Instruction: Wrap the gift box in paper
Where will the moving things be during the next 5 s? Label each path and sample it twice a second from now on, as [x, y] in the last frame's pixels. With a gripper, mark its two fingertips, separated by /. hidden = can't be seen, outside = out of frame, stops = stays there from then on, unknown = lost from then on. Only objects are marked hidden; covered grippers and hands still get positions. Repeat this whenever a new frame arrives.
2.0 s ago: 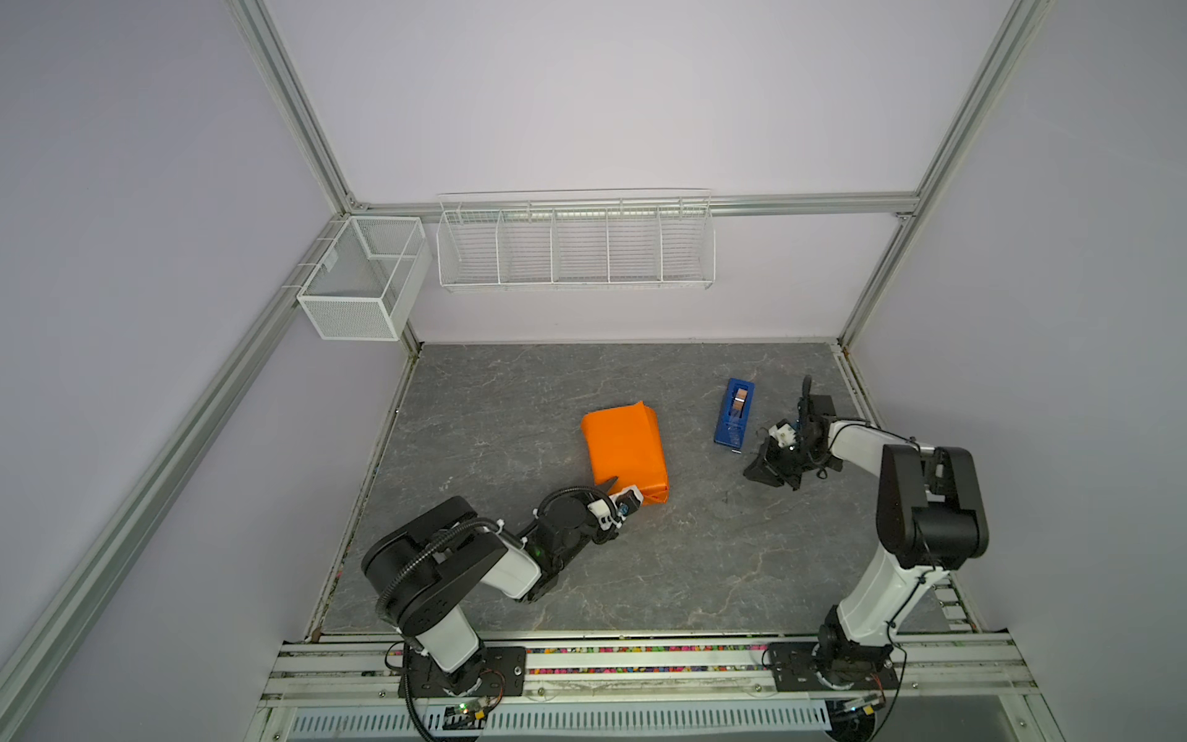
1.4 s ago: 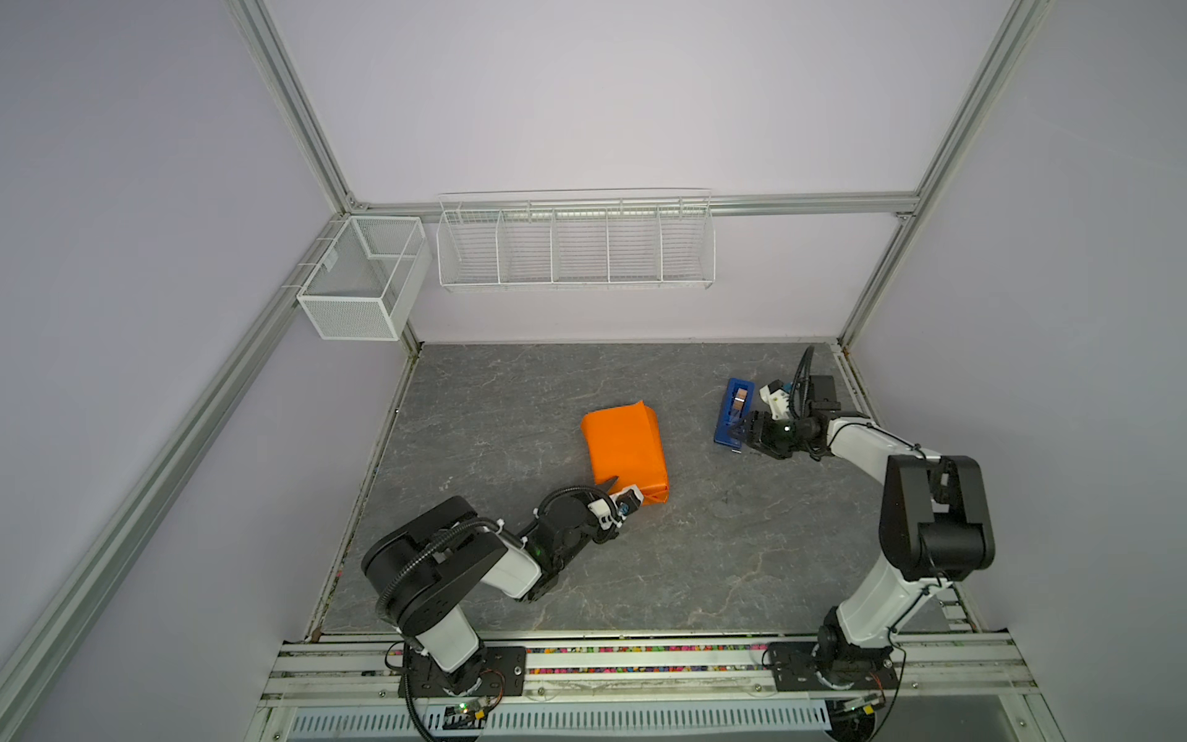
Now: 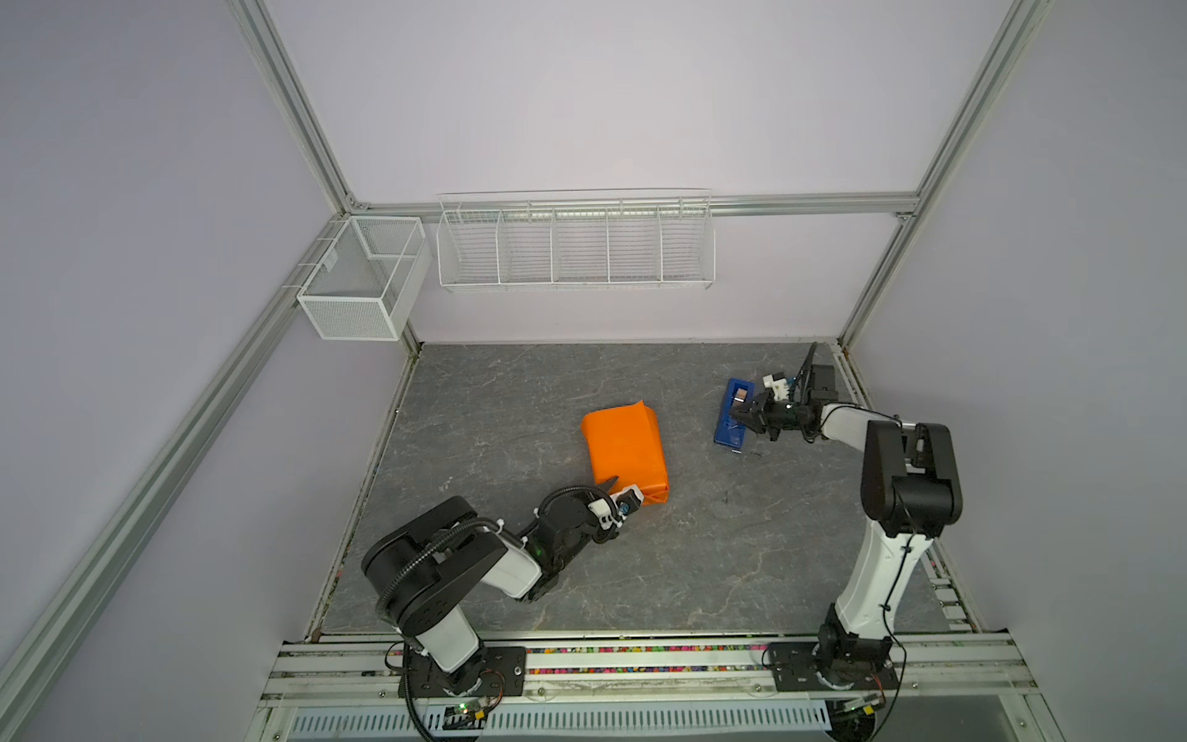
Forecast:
robot's right gripper: [728, 411]/[729, 414] [733, 405]/[733, 406] [725, 430]/[726, 432] [723, 441]/[724, 443] [731, 443]/[732, 444] [750, 468]/[751, 468] [749, 454]/[750, 454] [701, 477]/[703, 478] [661, 531]/[664, 532] [670, 520]/[698, 526] [736, 435]/[745, 446]

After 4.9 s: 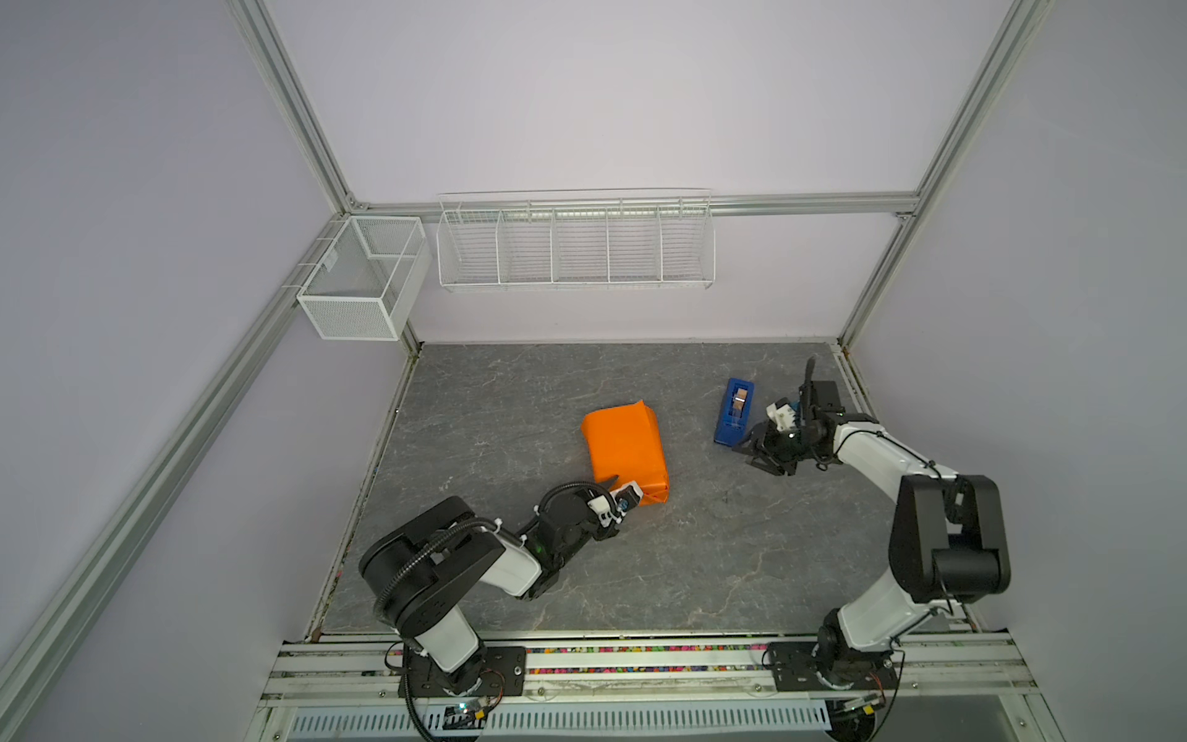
clear tape piece: hidden hidden hidden [735, 416] [732, 427] [725, 447] [726, 452] [701, 457] [676, 463] [642, 485] [634, 490]
robot's right gripper: [732, 449]/[745, 461] [742, 411]/[749, 423] [731, 412]/[735, 419] [731, 414]/[732, 415] [732, 421]/[732, 422] [721, 459]/[722, 460] [728, 463]/[729, 464] [736, 474]/[737, 475] [689, 474]/[690, 475] [638, 503]/[639, 504] [628, 497]/[629, 497]

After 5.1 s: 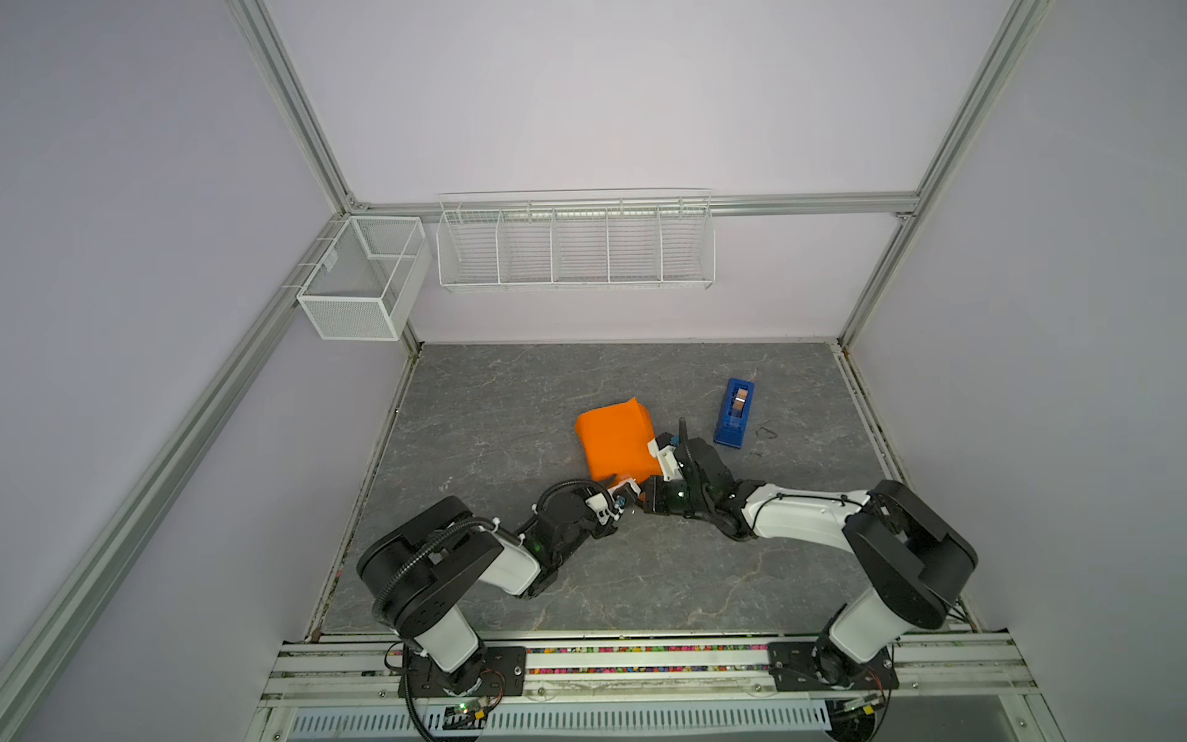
robot's left gripper: [615, 476]/[625, 491] [613, 468]/[625, 484] [616, 428]/[622, 431] [635, 484]/[638, 483] [636, 483]/[638, 483] stops

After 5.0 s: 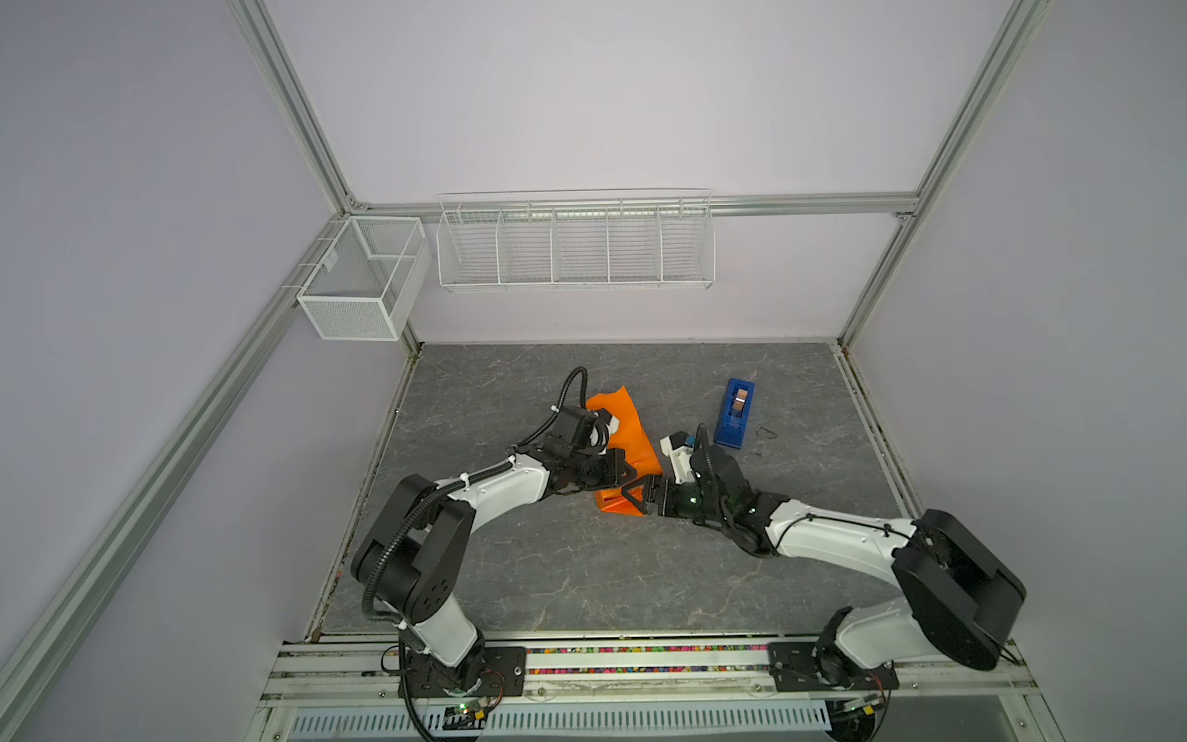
robot's left gripper: [632, 475]/[633, 474] [633, 476]/[635, 476] [600, 460]/[621, 459] [588, 507]/[609, 506] [600, 502]/[610, 500] [620, 477]/[621, 477] stops
robot's right gripper: [623, 490]/[649, 494] [629, 497]/[652, 501] [630, 502]/[650, 506] [623, 499]/[639, 503] [624, 502]/[650, 508] [624, 499]/[650, 505] [624, 499]/[649, 505] [626, 495]/[655, 501] [649, 491]/[672, 498] [659, 520]/[675, 528] [650, 508]/[661, 517]

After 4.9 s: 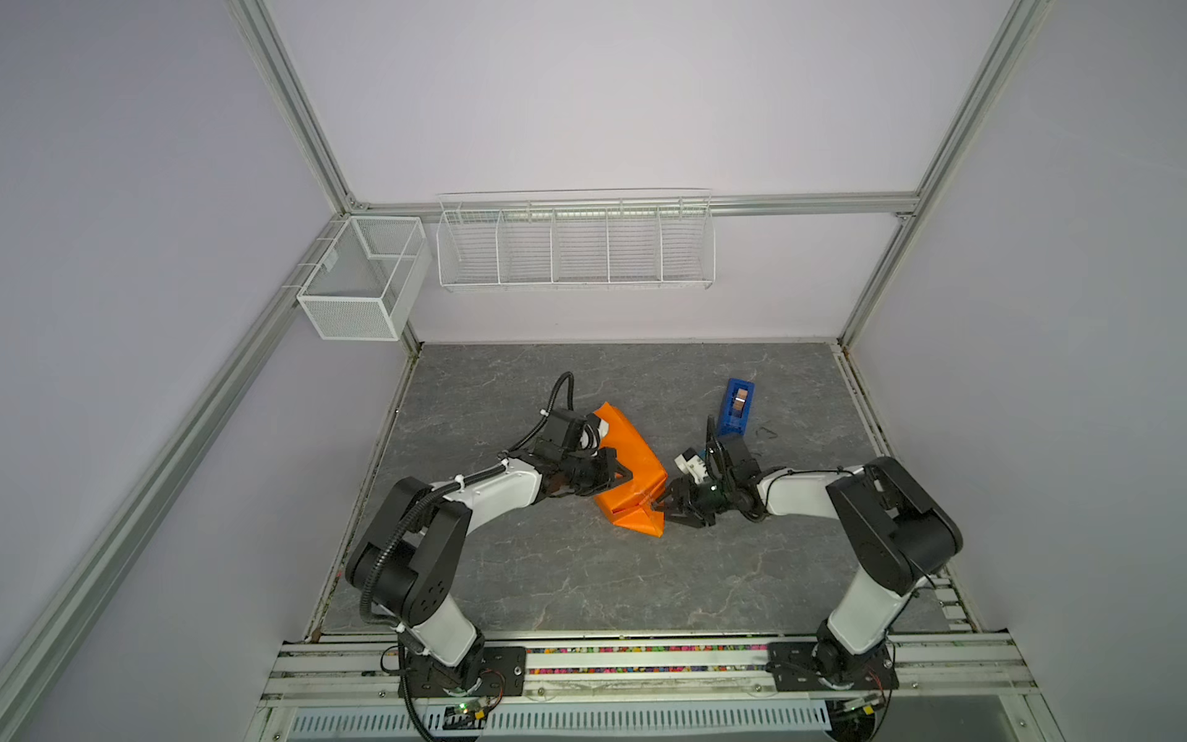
gift box in orange paper: [619, 467] [619, 467] [619, 466] [614, 467] [608, 466] [603, 460] [601, 455] [601, 451] stops
robot's left gripper: [629, 477]/[630, 476] [629, 477]/[630, 477] [628, 477]/[629, 477] [621, 477]/[625, 476] [626, 488]/[638, 493] [629, 554]/[636, 557] [619, 544]/[631, 548] [595, 516]/[613, 519] [589, 510]/[609, 511] [581, 512]/[601, 512] [579, 507]/[599, 506]
robot's right gripper: [651, 508]/[663, 517] [652, 513]/[659, 522] [648, 508]/[650, 513] [648, 505]/[648, 506] [644, 504]/[644, 505] [639, 503]/[640, 504] [635, 503]/[636, 504] [632, 505]/[633, 506] [631, 494]/[634, 496] [614, 487]/[622, 494] [614, 487]/[615, 488]

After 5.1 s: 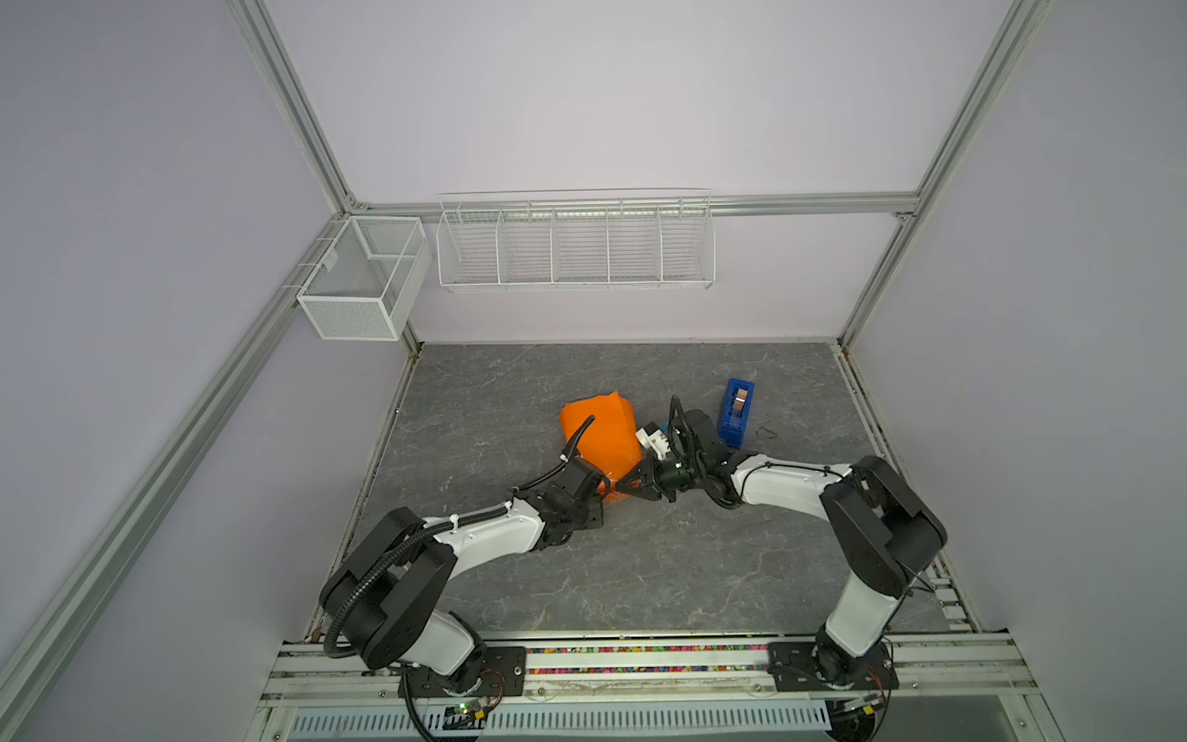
robot's left gripper: [578, 507]/[598, 506] [575, 508]/[595, 505] [575, 508]/[594, 504] [576, 508]/[596, 504] [590, 481]/[607, 478] [615, 475]/[618, 474] [610, 475]/[612, 474] [611, 474]/[613, 473] [617, 436]/[619, 436] [604, 451]/[605, 451] [603, 458]/[604, 459]
robot's right gripper: [615, 487]/[616, 488] [617, 494]/[618, 494] [619, 508]/[620, 509] [613, 491]/[617, 493] [611, 488]/[615, 491] [610, 487]/[614, 490] [615, 494]/[617, 495] [600, 485]/[601, 486] [599, 477]/[600, 478] [600, 467]/[601, 469] [601, 461]/[603, 462]

